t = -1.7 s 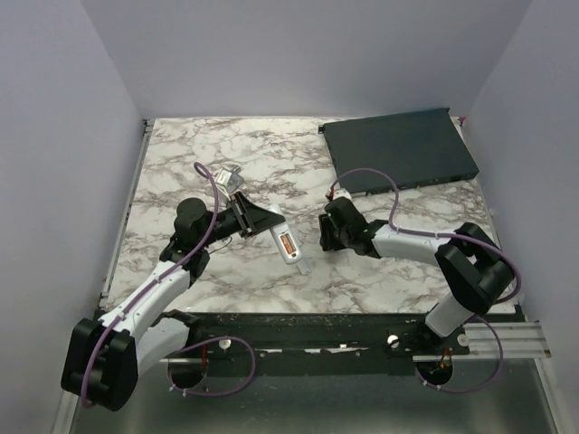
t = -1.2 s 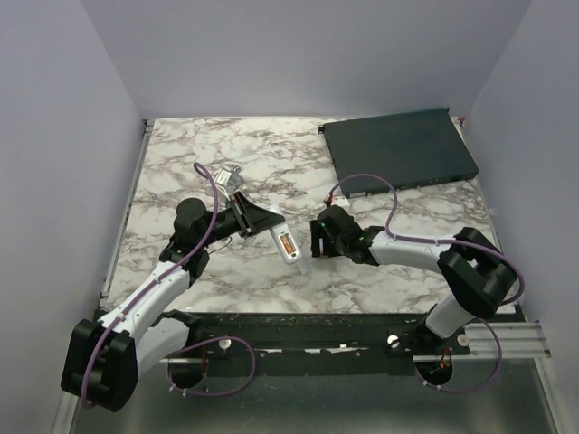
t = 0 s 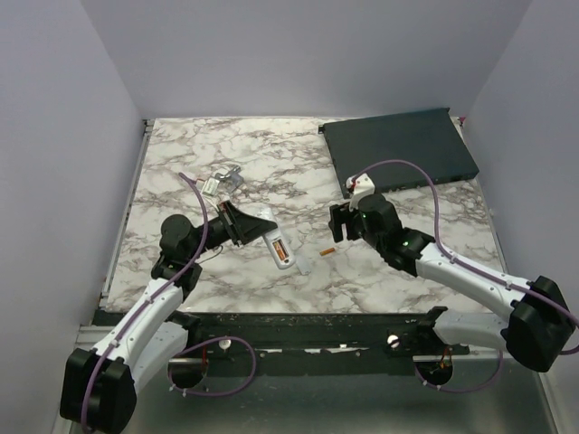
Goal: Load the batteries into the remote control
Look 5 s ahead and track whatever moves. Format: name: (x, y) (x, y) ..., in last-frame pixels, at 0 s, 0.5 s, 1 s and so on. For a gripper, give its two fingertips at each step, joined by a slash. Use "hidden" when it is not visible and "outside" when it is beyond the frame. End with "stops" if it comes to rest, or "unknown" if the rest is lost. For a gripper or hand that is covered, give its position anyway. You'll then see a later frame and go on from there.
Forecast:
white remote control: (276, 240) (275, 240) (275, 241) (272, 236) (269, 231) stops
robot's right gripper: (330, 223)/(353, 213) (328, 223)/(350, 211) (327, 222)/(348, 215) (326, 224)/(346, 237) (335, 238)/(349, 250) (327, 236)/(340, 247) (326, 243)/(337, 252) stops

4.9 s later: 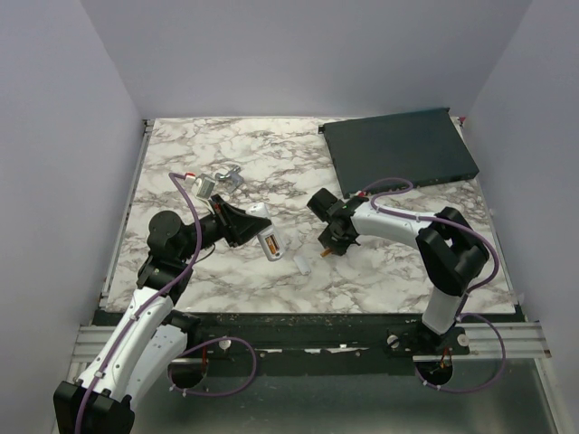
white remote control: (267, 231) (267, 231) (266, 231) (276, 231) (288, 232) stops
orange battery: (327, 252) (327, 253) (330, 241) (323, 226) (313, 211) (303, 231) (295, 234) stops
robot's left gripper: (267, 216)/(269, 218) (267, 216)/(269, 218) (266, 217)/(268, 218) (272, 209)/(274, 208) (285, 216)/(286, 215) stops
robot's right gripper: (328, 245)/(336, 251) (333, 248)/(335, 249) (336, 242)/(336, 242) (331, 203)/(331, 203) (310, 202)/(310, 202) (299, 225)/(300, 225) (291, 233)/(291, 232) (291, 225)/(292, 225) (292, 225)/(292, 225) (290, 225)/(290, 225) (291, 230)/(291, 230)

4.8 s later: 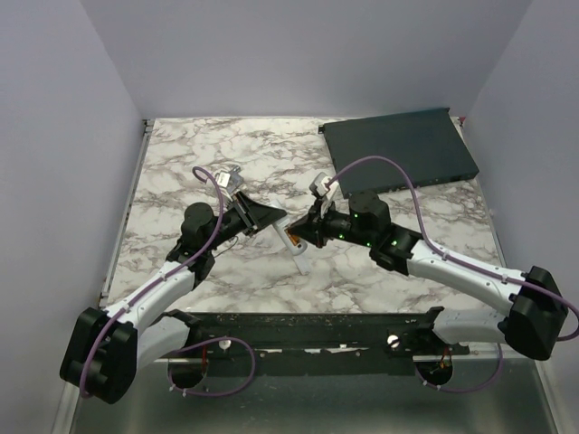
white remote control: (289, 228) (287, 229) (286, 229) (285, 227) (285, 226) (287, 226) (289, 228) (292, 233) (299, 242) (305, 251) (309, 255)
orange battery: (292, 235) (292, 236) (290, 236) (290, 234) (291, 231) (293, 231) (296, 234) (298, 241) (303, 252) (310, 262) (312, 266)
robot's left gripper: (284, 212)/(285, 211) (282, 214)/(284, 212) (281, 213)/(282, 212) (280, 213)/(282, 211) (281, 211)/(282, 210) (281, 210)/(283, 209) (282, 211)/(284, 209) (287, 218)/(288, 217) (298, 226)/(299, 226) (310, 239)/(310, 239) (313, 240)/(313, 240)
robot's right gripper: (290, 227)/(290, 227) (291, 230)/(291, 229) (289, 229)/(290, 227) (288, 229)/(291, 225) (287, 229)/(292, 222) (293, 226)/(300, 217) (294, 225)/(303, 213) (309, 217)/(318, 202) (322, 237)/(325, 226) (317, 257)/(316, 246) (314, 266)/(312, 255)

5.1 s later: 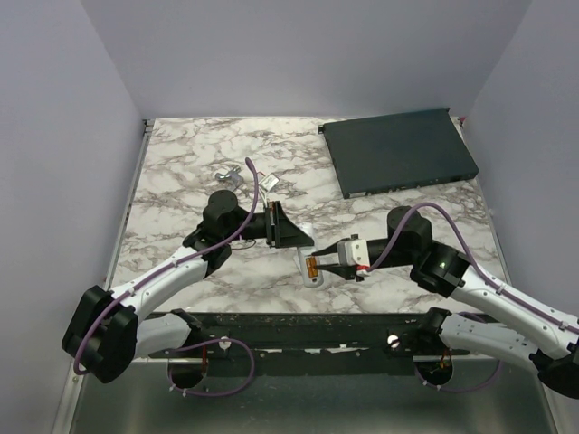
robot's right gripper: (313, 266)/(312, 256) (313, 268)/(312, 258) (313, 268)/(311, 259) (313, 268)/(311, 260) (312, 269)/(311, 264) (313, 272)/(312, 268) (313, 271)/(311, 262) (313, 267)/(311, 254) stops

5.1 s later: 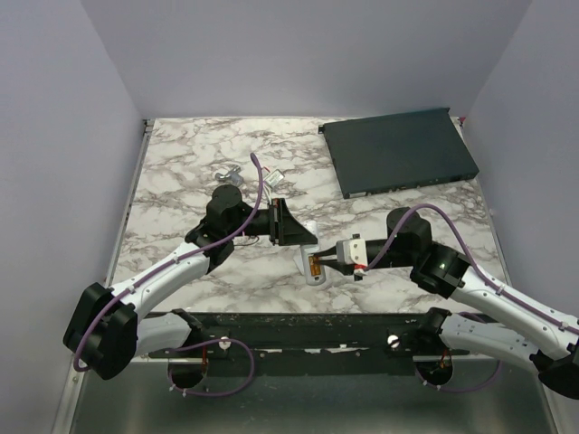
white remote control: (312, 253) (313, 254) (313, 254) (312, 253) (309, 245) (308, 239) (308, 237) stops
orange battery: (317, 265) (317, 265) (317, 266) (316, 265) (314, 256) (313, 250) stops
robot's left gripper: (316, 238)/(317, 238) (316, 238)/(317, 238) (316, 238)/(317, 238) (315, 236)/(316, 236) (310, 225)/(311, 225) (310, 224)/(311, 224) (310, 223)/(311, 223) (308, 220)/(309, 220) stops
robot's right gripper: (314, 262)/(314, 257) (313, 262)/(313, 258) (314, 262)/(313, 259) (312, 261)/(312, 258) (314, 265)/(313, 262) (313, 266)/(312, 263) (314, 258)/(315, 238) (315, 237)/(328, 221) (312, 240)/(322, 231) (309, 239)/(318, 232) (309, 238)/(314, 234)

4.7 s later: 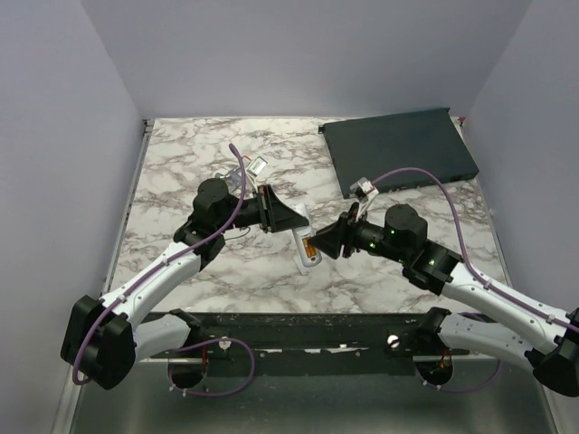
white remote control: (306, 235) (305, 234) (305, 233) (305, 233) (286, 228) (263, 220) (252, 218) stops
orange battery: (311, 246) (310, 245) (310, 245) (310, 244) (293, 237) (271, 229) (261, 226) stops
robot's left gripper: (306, 219)/(308, 219) (306, 219)/(307, 219) (305, 218)/(307, 218) (306, 218)/(307, 218) (262, 203)/(264, 202) (247, 203)/(249, 202) stops
robot's right gripper: (309, 239)/(316, 233) (309, 237)/(314, 233) (309, 237)/(313, 233) (307, 239)/(317, 228) (320, 241)/(332, 238) (305, 268)/(324, 262) (295, 268)/(313, 259) (297, 273)/(311, 265) stops

